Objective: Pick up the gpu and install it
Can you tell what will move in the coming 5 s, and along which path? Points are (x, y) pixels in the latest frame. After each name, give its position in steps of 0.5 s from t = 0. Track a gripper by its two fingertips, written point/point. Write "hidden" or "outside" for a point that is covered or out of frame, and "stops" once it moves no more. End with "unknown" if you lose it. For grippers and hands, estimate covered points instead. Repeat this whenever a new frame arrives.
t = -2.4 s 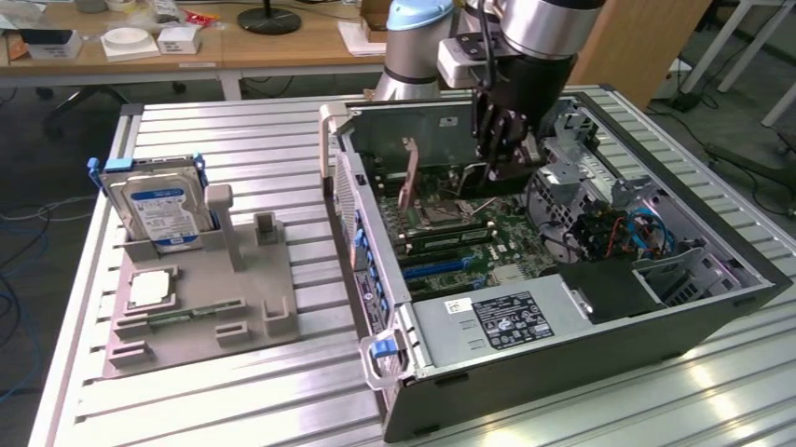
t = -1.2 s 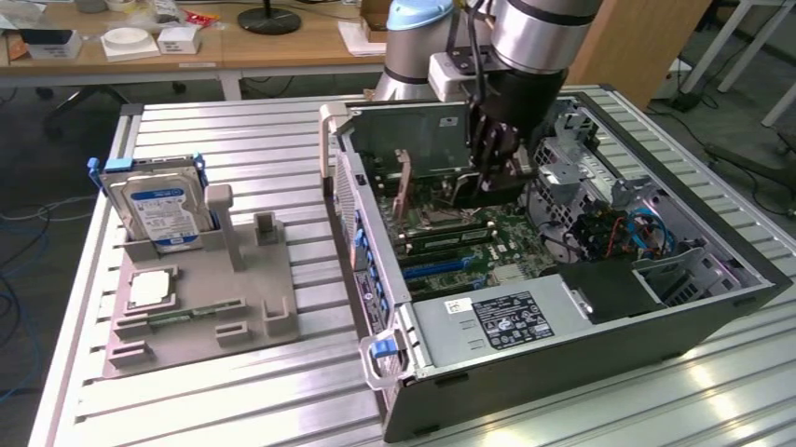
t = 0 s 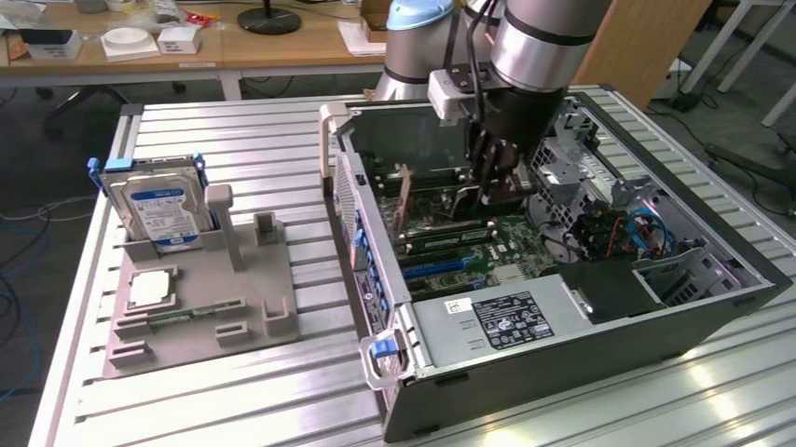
graphics card with metal bracket: (461, 204) (459, 210) (455, 216) (453, 220) (451, 223) (451, 223) (451, 225) (450, 227) (449, 231) stops
gripper: (475, 198)/(481, 208) (472, 203)/(477, 214) (469, 208)/(474, 219) (466, 213)/(471, 223) (466, 216)/(471, 227) (466, 216)/(471, 227) (464, 217)/(469, 227) (463, 219)/(468, 230) (462, 224)/(467, 234) stops

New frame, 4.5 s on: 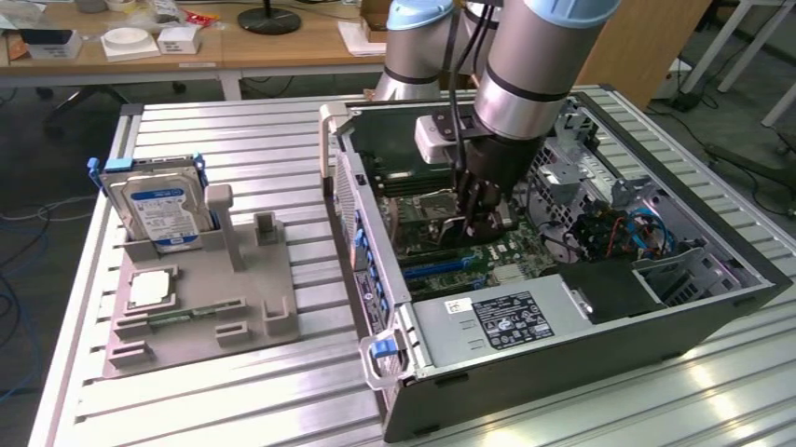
graphics card with metal bracket: (448, 235) (448, 235) (448, 236) (447, 238) (445, 240) (443, 244) (443, 247) stops
gripper: (462, 227)/(467, 237) (462, 228)/(467, 239) (461, 228)/(466, 239) (460, 229)/(464, 240) (459, 233)/(463, 243) (458, 236)/(462, 247) (457, 239)/(461, 249) stops

